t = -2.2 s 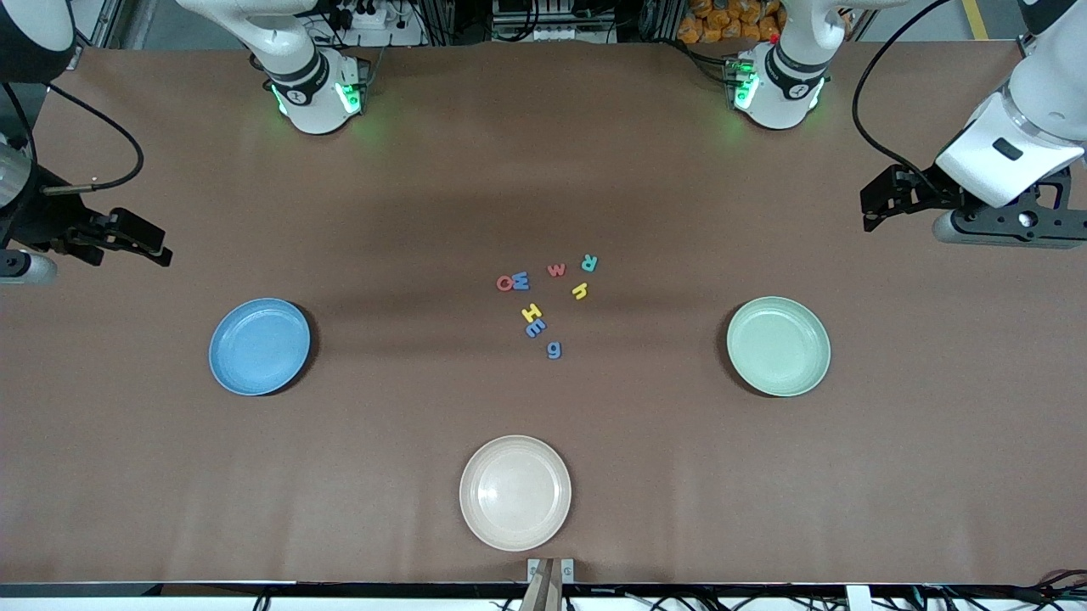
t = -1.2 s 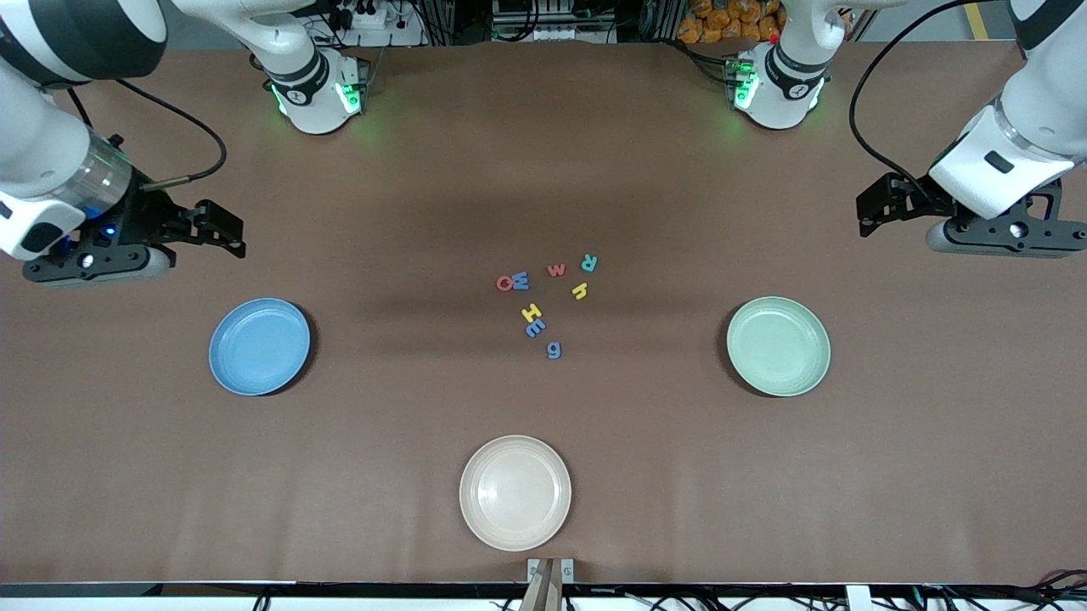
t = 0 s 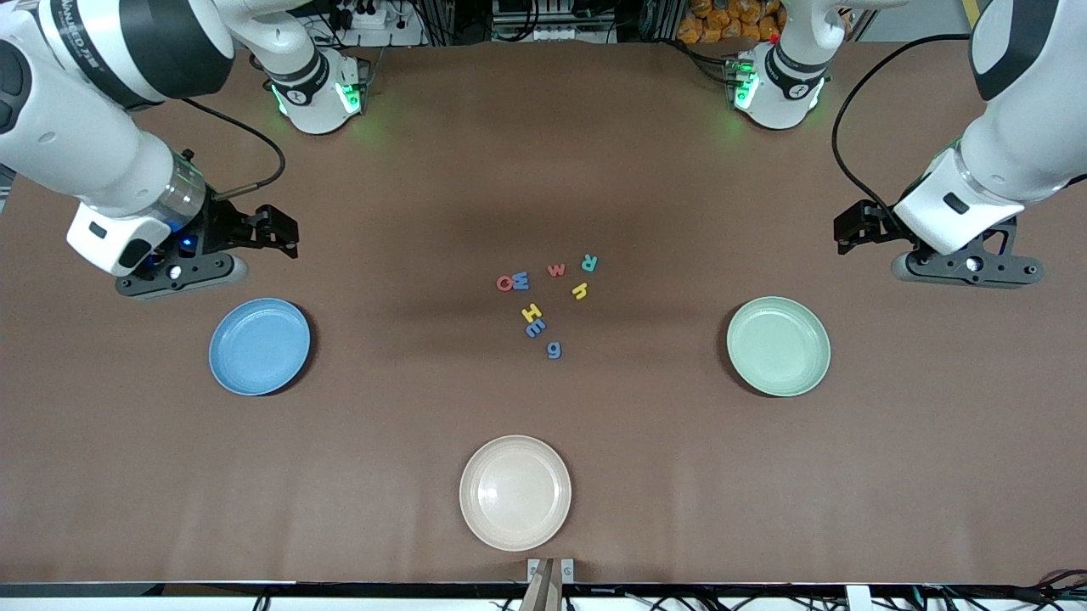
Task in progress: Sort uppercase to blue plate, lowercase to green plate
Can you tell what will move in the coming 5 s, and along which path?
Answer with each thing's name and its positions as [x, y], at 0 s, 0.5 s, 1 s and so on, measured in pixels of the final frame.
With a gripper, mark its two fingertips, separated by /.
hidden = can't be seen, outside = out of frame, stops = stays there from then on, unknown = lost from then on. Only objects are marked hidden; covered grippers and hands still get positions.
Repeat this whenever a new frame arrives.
robot's left gripper: [843, 250]/[912, 255] [838, 259]/[906, 264] [827, 264]/[895, 270] [823, 269]/[891, 275] [817, 278]/[883, 284] [778, 288]/[841, 295] [767, 291]/[828, 298] [760, 296]/[820, 303] [740, 304]/[797, 313] stops
robot's right gripper: [230, 266]/[292, 252] [233, 266]/[295, 252] [240, 266]/[302, 252] [276, 271]/[337, 254] [331, 282]/[388, 260] [341, 284]/[397, 262] [377, 290]/[430, 267] [467, 303]/[509, 277] [494, 322]/[531, 298] [508, 317]/[543, 298] [516, 310]/[546, 293]

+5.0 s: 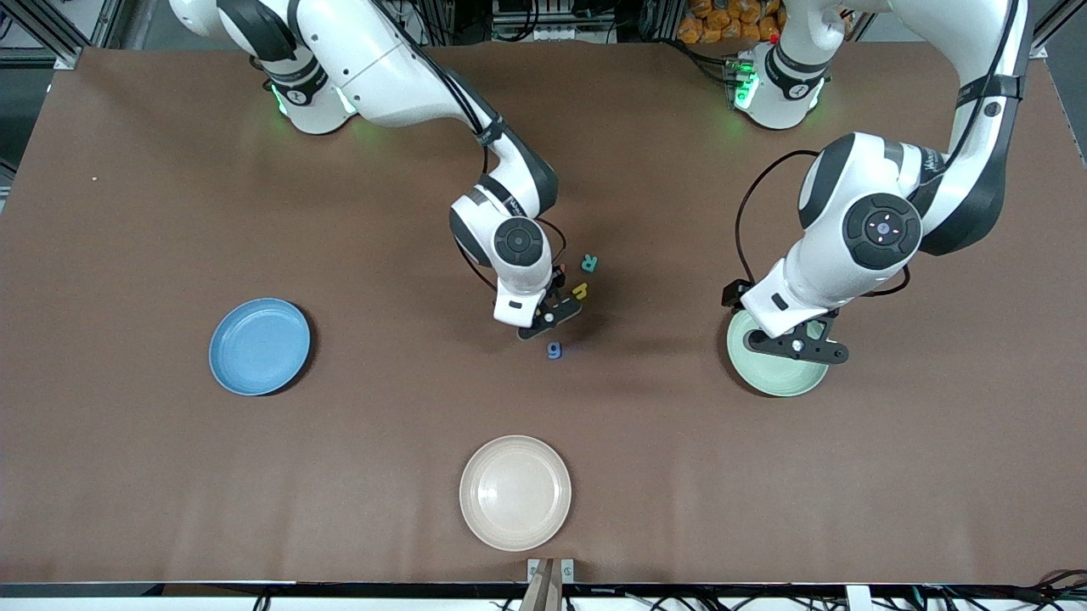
robot's left gripper: [736, 310]/[792, 319] [735, 311]/[791, 319] [735, 311]/[790, 320] [728, 316]/[783, 324] [660, 318]/[712, 324] [609, 299]/[657, 306] [562, 290]/[605, 297] [565, 299]/[607, 303] [563, 296]/[605, 300] [561, 294]/[602, 298] [573, 297]/[587, 299]
robot's right gripper: [516, 310]/[546, 293] [525, 311]/[540, 301] [525, 315]/[537, 306] [476, 307]/[489, 297] [355, 282]/[371, 274] [247, 304]/[264, 300] [232, 321]/[248, 318] [219, 330]/[258, 324] [133, 322]/[192, 313] [74, 280]/[142, 272] [91, 277]/[156, 273]

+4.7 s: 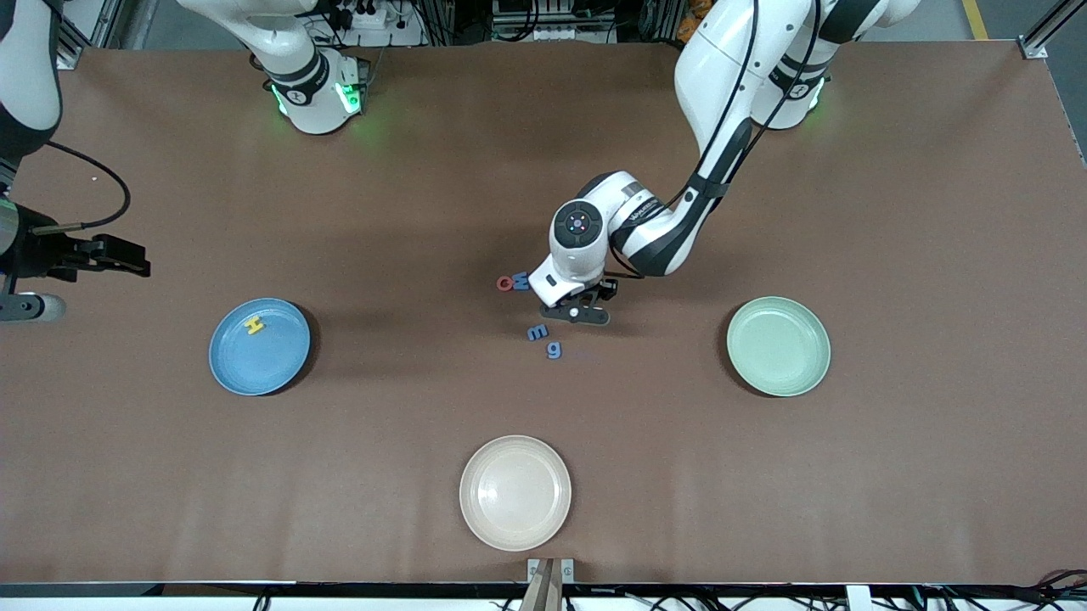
robot's left gripper: [567, 296]/[593, 299] [573, 297]/[587, 299] [600, 321]/[614, 321] [688, 355]/[703, 356] [764, 357]/[780, 361] [762, 352]/[802, 364] [738, 349]/[786, 361] [717, 352]/[766, 361] [689, 357]/[737, 361] [658, 357]/[706, 358] [607, 358]/[653, 354]
robot's right gripper: [78, 274]/[146, 269] [87, 270]/[152, 267] [35, 267]/[106, 268] [22, 273]/[96, 275] [34, 278]/[105, 279] [36, 276]/[107, 277] [39, 275]/[109, 276] [45, 274]/[116, 274] [57, 272]/[126, 271] [117, 268]/[185, 259] [173, 265]/[238, 251]

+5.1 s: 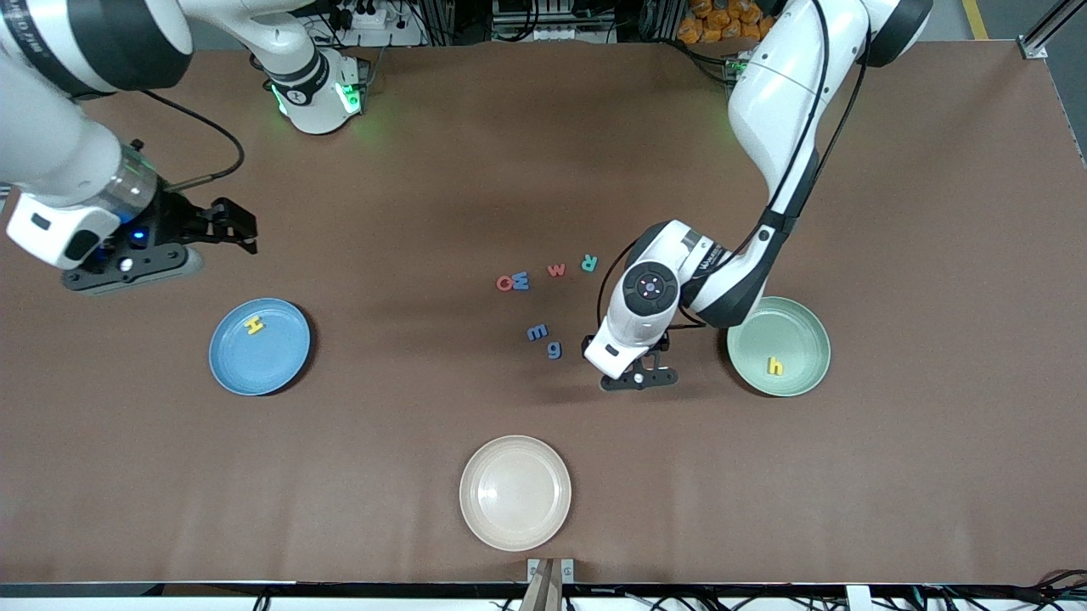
robot's left gripper: [598, 357]/[643, 352] [575, 345]/[619, 337] [561, 344]/[603, 335] [540, 344]/[582, 337] [540, 354]/[583, 348] [534, 348]/[577, 346] [537, 349]/[580, 348] [537, 349]/[580, 349] [546, 354]/[566, 354] [559, 363]/[572, 362] [622, 378]/[635, 377]
robot's right gripper: [189, 263]/[254, 248] [307, 252]/[368, 239] [332, 259]/[391, 246] [328, 261]/[387, 249] [296, 272]/[355, 260] [289, 271]/[348, 258] [289, 271]/[349, 258] [290, 271]/[350, 258] [290, 271]/[350, 257] [296, 269]/[356, 254] [353, 255]/[411, 242]

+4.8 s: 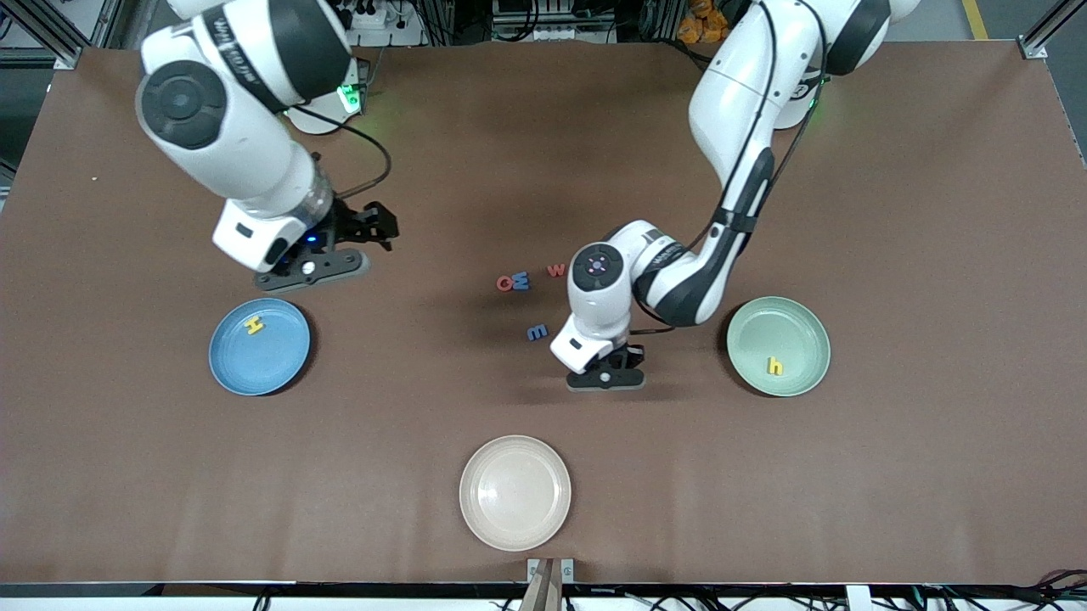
robot's left gripper: [599, 376]/[612, 375] [692, 369]/[707, 370] [794, 347]/[809, 350] [783, 338]/[816, 345] [767, 334]/[815, 345] stops
robot's right gripper: [328, 259]/[387, 245] [407, 264]/[460, 246] [465, 282]/[495, 245] [498, 281]/[504, 239] [515, 280]/[514, 245] [489, 297]/[487, 266] [489, 298]/[486, 271] [498, 297]/[495, 271] [503, 292]/[501, 271] [501, 291]/[500, 275] [485, 284]/[484, 267]

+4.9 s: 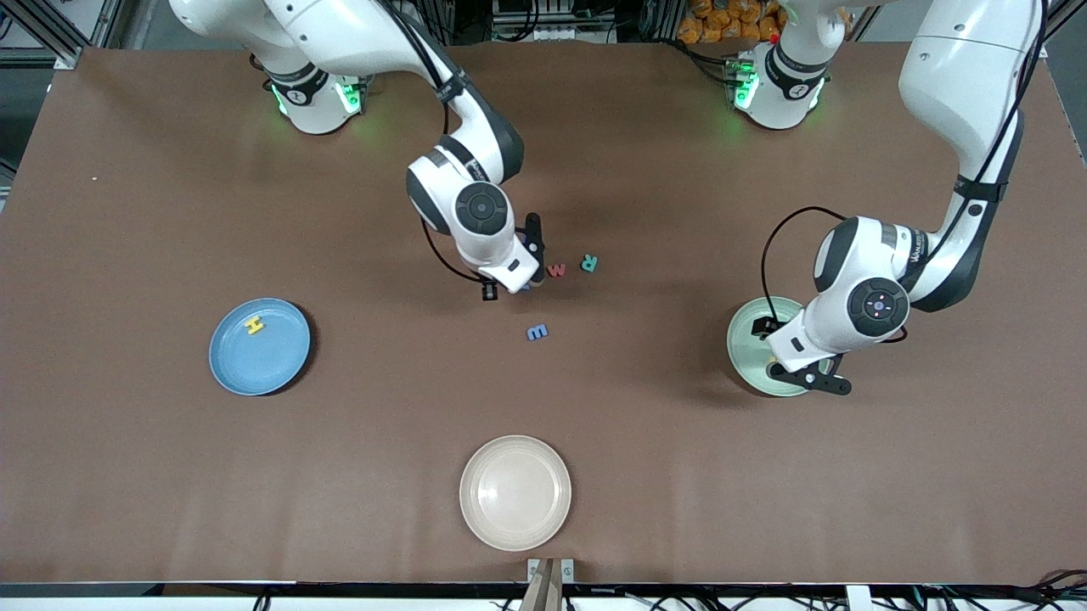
robot's left gripper: [764, 337]/[812, 347] [718, 350]/[766, 356] [642, 345]/[689, 342] [576, 333]/[621, 326] [543, 339]/[586, 329] [525, 338]/[568, 329] [516, 344]/[559, 336] [523, 343]/[565, 334] [523, 341]/[565, 332] [519, 337]/[561, 329] [529, 337]/[548, 333]
robot's right gripper: [489, 284]/[488, 267] [391, 298]/[395, 279] [265, 324]/[275, 307] [242, 323]/[253, 308] [229, 331]/[259, 294] [186, 312]/[224, 273] [121, 272]/[184, 247] [94, 229]/[165, 220] [89, 238]/[154, 241] stops

